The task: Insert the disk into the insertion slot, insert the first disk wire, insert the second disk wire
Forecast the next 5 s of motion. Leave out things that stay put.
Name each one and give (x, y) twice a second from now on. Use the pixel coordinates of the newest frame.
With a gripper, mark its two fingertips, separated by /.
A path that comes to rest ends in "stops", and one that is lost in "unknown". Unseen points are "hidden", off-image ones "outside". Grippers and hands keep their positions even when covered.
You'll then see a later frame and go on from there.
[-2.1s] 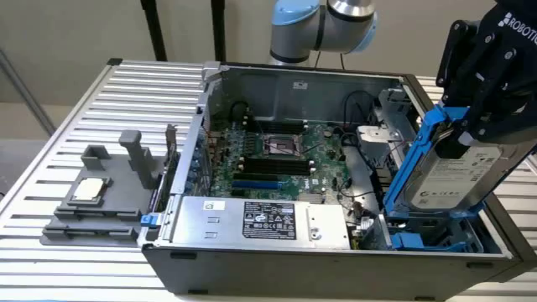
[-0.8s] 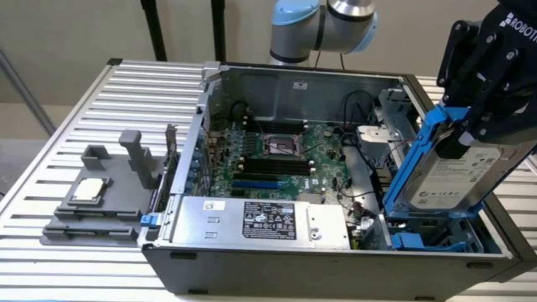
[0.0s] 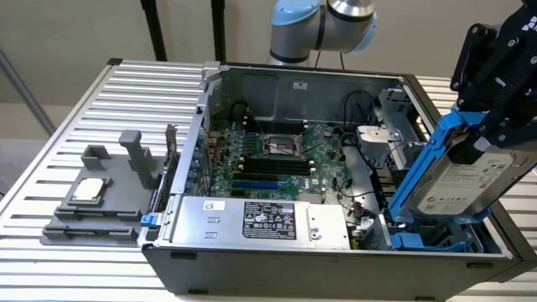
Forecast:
gripper: (448, 142)/(459, 159) (454, 149)/(465, 166) (456, 153)/(467, 170) (450, 145)/(461, 162) (445, 138)/(455, 153) (448, 137)/(458, 153) (453, 132)/(464, 148) (452, 134)/(463, 151) (446, 134)/(457, 150) (441, 126)/(451, 141) (441, 126)/(451, 141)

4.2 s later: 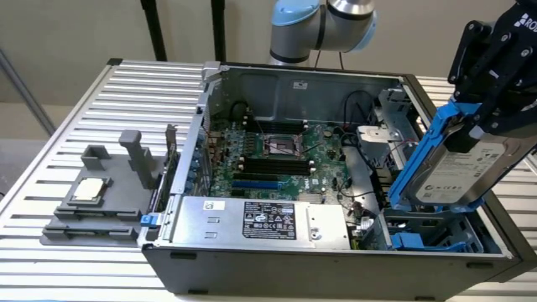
hard disk in blue caddy: (463, 160) (465, 164) (466, 168) (468, 172) (469, 176) (466, 179) (463, 181) (462, 182) (465, 184) stops
gripper: (444, 129)/(454, 145) (441, 126)/(451, 141) (443, 126)/(453, 141) (449, 137)/(460, 153) (452, 149)/(463, 166) (450, 153)/(461, 171) (447, 154)/(457, 173) (446, 155)/(456, 173) (450, 159)/(460, 177) stops

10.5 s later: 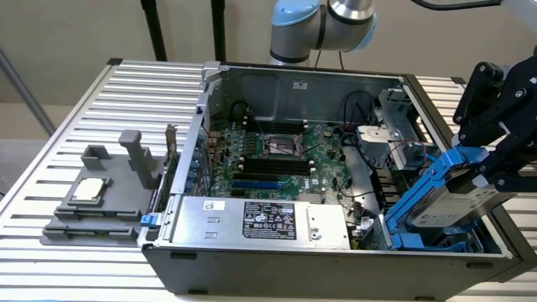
hard disk in blue caddy: (460, 192) (458, 193) (456, 193) (454, 194) (449, 199) (438, 211) (428, 222) (417, 233) stops
gripper: (446, 169)/(456, 188) (444, 171)/(454, 190) (442, 171)/(451, 190) (440, 171)/(449, 190) (439, 171)/(448, 191) (438, 169)/(450, 194) (438, 169)/(450, 194) (439, 169)/(452, 194) (447, 169)/(459, 194) (449, 175)/(456, 188) (453, 181)/(453, 181)

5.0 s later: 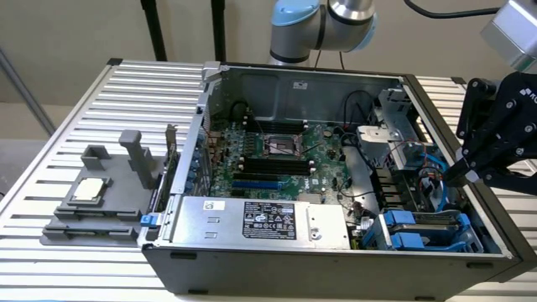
gripper: (453, 181)/(453, 181) (453, 181)/(453, 181) (453, 181)/(453, 181) (462, 185)/(462, 185) (476, 189)/(476, 190) (474, 194)/(474, 194) (469, 198)/(469, 198) (463, 198)/(464, 198) (460, 197)/(460, 197) (452, 193)/(452, 194) (443, 183)/(450, 197)

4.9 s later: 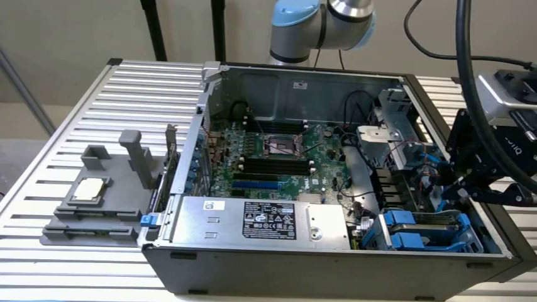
gripper: (444, 185)/(450, 196) (441, 181)/(450, 199) (437, 182)/(446, 201) (436, 187)/(445, 205) (442, 194)/(452, 213) (451, 199)/(460, 219) stops

